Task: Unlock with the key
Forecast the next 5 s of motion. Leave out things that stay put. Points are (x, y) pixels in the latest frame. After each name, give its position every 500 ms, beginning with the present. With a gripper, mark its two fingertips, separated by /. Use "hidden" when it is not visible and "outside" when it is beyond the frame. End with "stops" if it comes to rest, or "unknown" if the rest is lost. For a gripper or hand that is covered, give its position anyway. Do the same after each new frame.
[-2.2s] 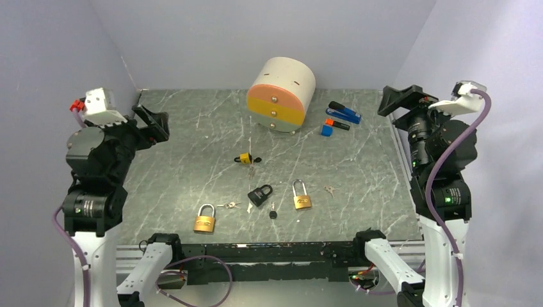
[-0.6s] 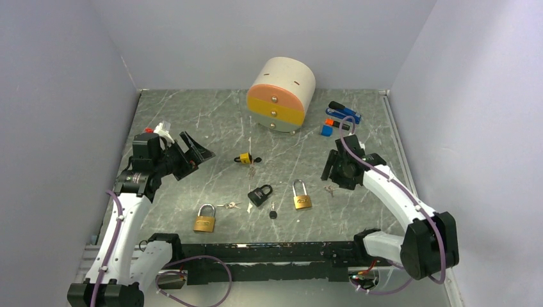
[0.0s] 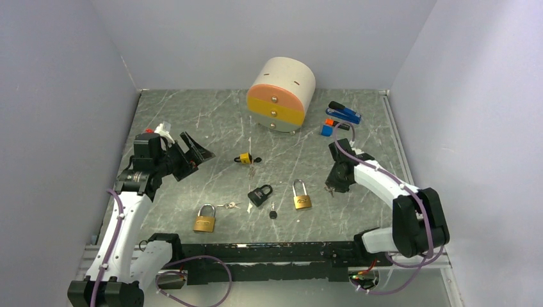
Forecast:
robot's left gripper: (197, 167)/(213, 155) (196, 170)/(212, 157) (194, 171)/(211, 158) (193, 172)/(210, 159) (193, 175)/(209, 162) (193, 176)/(209, 162) (196, 177)/(212, 163) (200, 177)/(215, 163) stops
robot's right gripper: (330, 186)/(336, 189) (329, 186)/(331, 187) (329, 191)/(330, 191) (324, 188)/(331, 190) (327, 191)/(334, 193) (328, 190)/(334, 193) (329, 190)/(329, 190) (325, 185)/(332, 187) (320, 188)/(327, 188) (319, 196)/(325, 194) (326, 194)/(326, 193)

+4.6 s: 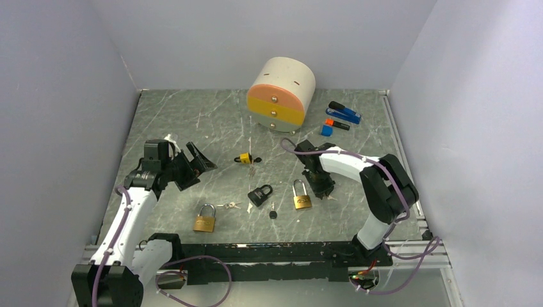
silver keys on a ring: (327, 197) (327, 195) (295, 175) (268, 160) (268, 164) (272, 168) (276, 170) (278, 170) (278, 169) (274, 168) (277, 188)
robot's left gripper: (199, 180)/(215, 166) (200, 178)/(216, 165) (219, 170)/(230, 160) (252, 156)/(259, 166) (270, 162)/(273, 170) (275, 170)/(275, 170) (279, 171)/(279, 171) (279, 169)/(279, 169) (280, 168)/(280, 168) (258, 156)/(267, 164) (260, 171)/(267, 179)
robot's right gripper: (322, 197)/(327, 195) (324, 192)/(324, 192) (294, 167)/(294, 167) (269, 154)/(270, 154) (268, 161)/(268, 161) (270, 162)/(274, 163) (276, 172)/(281, 166) (278, 176)/(282, 169) (277, 173)/(277, 173) (281, 175)/(281, 175) (284, 191)/(284, 191)

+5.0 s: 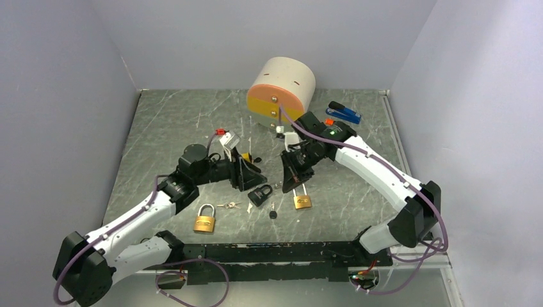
silver keys on a ring: (277, 187) (274, 192) (270, 196) (266, 186) (260, 150) (252, 125) (255, 121) (255, 120) (252, 125) (259, 168) (263, 175)
robot's left gripper: (261, 171)/(267, 179) (269, 183)/(269, 191) (267, 190)/(267, 190) (269, 184)/(269, 184) (261, 138)/(261, 138) (251, 115)/(251, 115) (252, 113)/(252, 113) (253, 111)/(253, 111) (254, 112)/(251, 113) (260, 140)/(263, 145) (267, 167)/(268, 169)
robot's right gripper: (284, 191)/(284, 191) (274, 194)/(274, 194) (272, 197)/(272, 197) (265, 181)/(273, 173) (270, 131)/(278, 128) (263, 120)/(265, 118) (258, 114)/(259, 112) (254, 114)/(254, 114) (252, 120)/(252, 120) (261, 162)/(261, 162) (263, 170)/(263, 170)

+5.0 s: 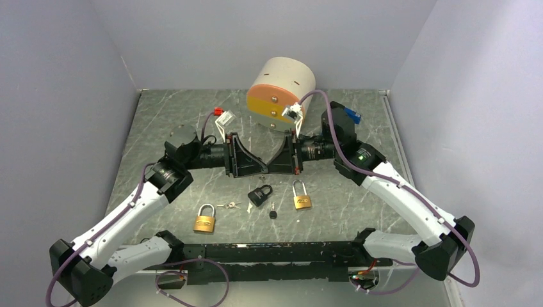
silver keys on a ring: (263, 176) (264, 176) (263, 169) (263, 161) (261, 158) (266, 151) (295, 158) (330, 183) (344, 198) (347, 201) (341, 200)
robot's left gripper: (267, 167)/(268, 169) (268, 164)/(268, 164) (267, 152)/(267, 152) (265, 142)/(265, 142) (263, 134)/(263, 134) (261, 131)/(262, 133) (232, 136)/(248, 136) (277, 185)/(301, 180) (293, 202)/(316, 197) (295, 203)/(312, 200) (295, 201)/(307, 200)
robot's right gripper: (263, 170)/(263, 170) (264, 170)/(264, 170) (266, 168)/(266, 161) (264, 152)/(266, 148) (262, 149)/(263, 148) (260, 146)/(260, 146) (297, 153)/(297, 153) (333, 181)/(333, 181) (346, 195)/(346, 195) (349, 198)/(349, 198) (349, 199)/(349, 199)

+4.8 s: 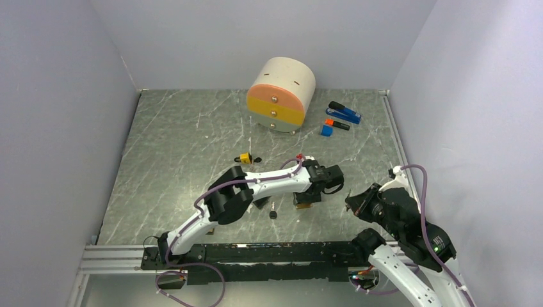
long-shackle brass padlock: (303, 198) (289, 172) (274, 155) (271, 154) (271, 153) (271, 153) (271, 153) (271, 153) (271, 151) (271, 139) (275, 136)
silver keys on a ring: (348, 202) (325, 195) (296, 186) (282, 177) (277, 175) (275, 174) (274, 173) (275, 173) (276, 166) (275, 156) (273, 156)
robot's left gripper: (297, 202)/(307, 201) (284, 186)/(297, 184) (269, 159)/(283, 154) (266, 160)/(279, 154) (267, 158)/(280, 152) (265, 159)/(278, 153) (267, 158)/(280, 152) (268, 159)/(280, 153) (269, 158)/(280, 151) (268, 147)/(277, 139) (271, 141)/(280, 136)
robot's right gripper: (348, 199)/(349, 199) (343, 195)/(343, 195) (297, 185)/(297, 185) (279, 175)/(279, 175) (277, 173)/(277, 173) (276, 171)/(276, 171) (275, 170)/(275, 170) (276, 167)/(276, 167) (277, 161)/(277, 161) (274, 152)/(274, 152) (282, 140)/(284, 148)

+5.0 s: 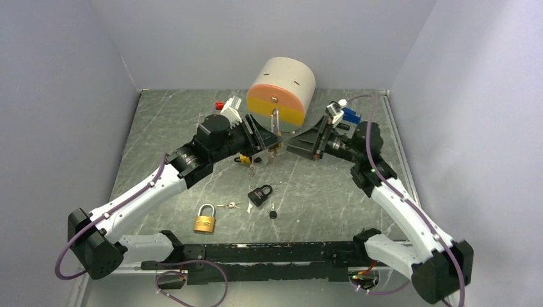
long-shackle brass padlock: (275, 137) (286, 143) (288, 146) (274, 145) (256, 146) (228, 150) (212, 152) (202, 152) stops
silver keys on a ring: (272, 156) (280, 167) (278, 170) (263, 167) (248, 166) (225, 163) (209, 162) (202, 163) stops
robot's left gripper: (271, 142)/(281, 138) (285, 154)/(290, 154) (290, 152)/(293, 152) (258, 151)/(269, 153) (242, 153)/(256, 155) (220, 150)/(233, 149) (211, 156)/(222, 152) (194, 156)/(205, 153) (184, 151)/(205, 144) (188, 161)/(206, 150) (190, 168)/(207, 156)
robot's right gripper: (285, 141)/(287, 147) (293, 139)/(294, 140) (292, 127)/(292, 127) (284, 140)/(285, 140) (279, 137)/(284, 143) (282, 137)/(291, 148) (283, 141)/(292, 151) (285, 152)/(297, 159) (273, 180)/(290, 180) (270, 215)/(284, 212) (267, 213)/(280, 211)

